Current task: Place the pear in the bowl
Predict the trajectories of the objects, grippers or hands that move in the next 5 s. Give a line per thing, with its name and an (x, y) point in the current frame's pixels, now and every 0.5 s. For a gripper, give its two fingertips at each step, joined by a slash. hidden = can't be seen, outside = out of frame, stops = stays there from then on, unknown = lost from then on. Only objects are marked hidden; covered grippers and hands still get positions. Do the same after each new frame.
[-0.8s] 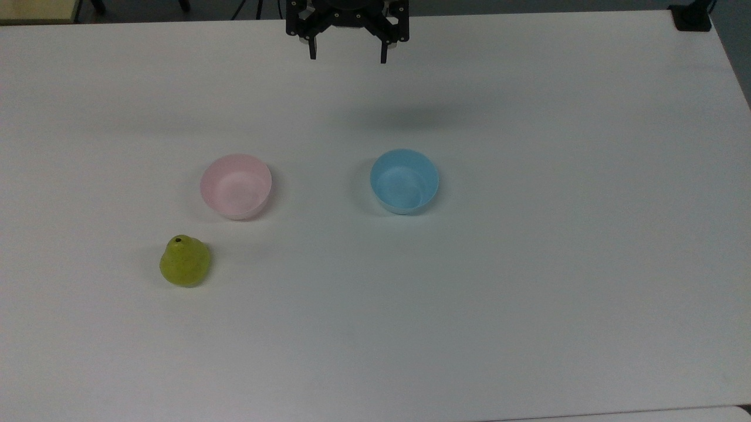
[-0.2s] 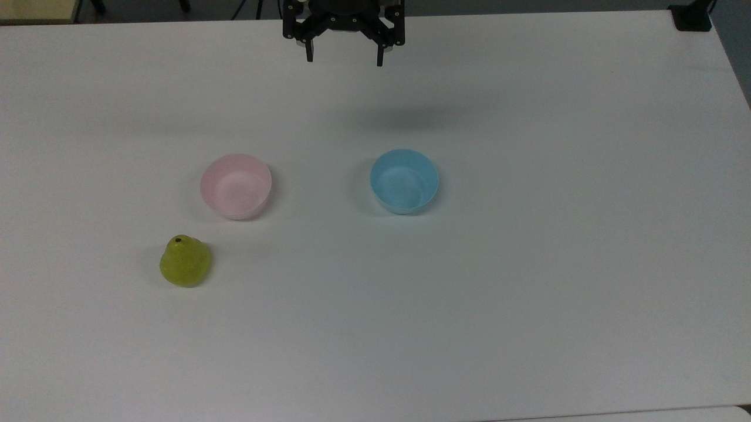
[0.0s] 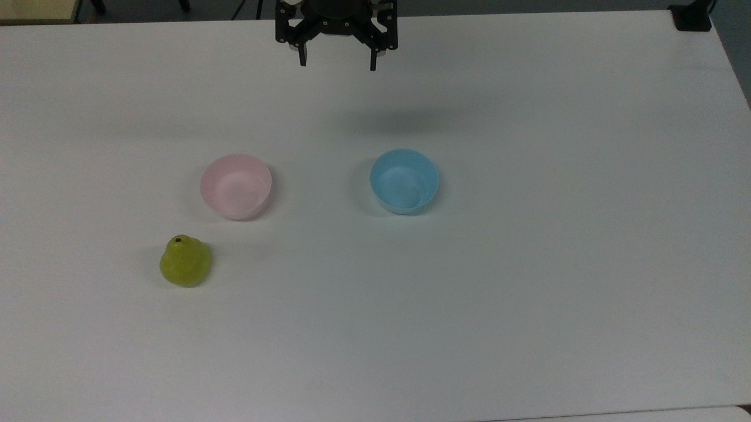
green pear: (185, 261) (185, 261) (185, 261) (185, 261) (185, 261) (181, 261) (174, 237) (191, 196) (229, 179) (238, 183) (243, 186)
gripper: (306, 62)/(369, 66) (248, 121)/(309, 128) (196, 184)/(253, 196) (154, 219)/(208, 234) (155, 247)/(207, 261) (165, 265)/(201, 274) (141, 245)/(179, 256) (168, 190)/(206, 200) (210, 183)/(247, 190) (222, 188)/(257, 194) (213, 186)/(260, 195)

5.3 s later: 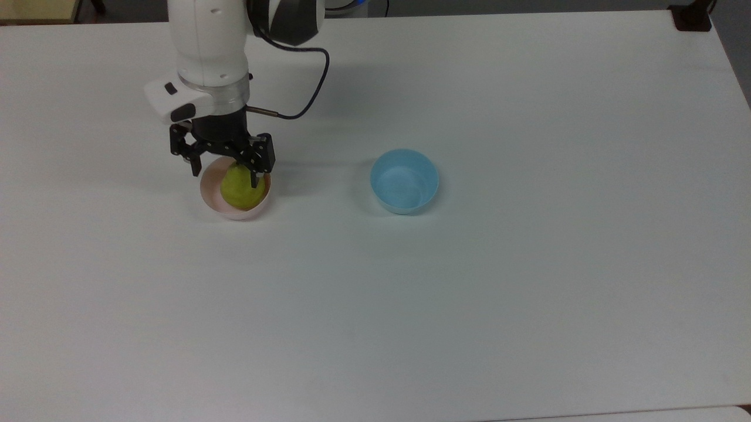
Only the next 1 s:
gripper: (200, 176)/(252, 186) (200, 134)/(260, 146) (258, 50)/(323, 57)

